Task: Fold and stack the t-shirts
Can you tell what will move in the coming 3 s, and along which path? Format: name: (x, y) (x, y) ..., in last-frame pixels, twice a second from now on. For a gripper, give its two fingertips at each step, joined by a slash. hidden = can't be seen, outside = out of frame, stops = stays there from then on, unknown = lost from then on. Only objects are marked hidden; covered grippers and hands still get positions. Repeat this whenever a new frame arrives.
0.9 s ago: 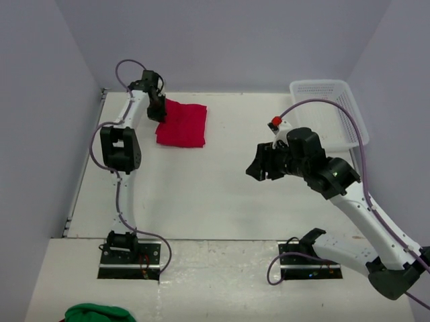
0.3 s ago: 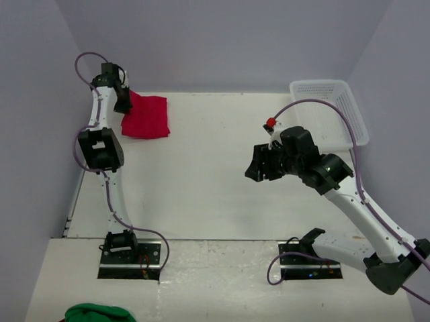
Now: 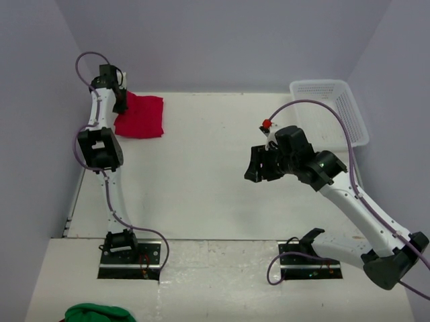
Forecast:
folded red t-shirt: (139, 117) (130, 115) (128, 115) stops
robot's left gripper: (123, 113)/(123, 113) (110, 109)/(110, 109) (109, 113)/(109, 113) (104, 110)/(109, 111) (96, 110)/(114, 112) (102, 58)/(125, 59) (139, 100)/(164, 100)

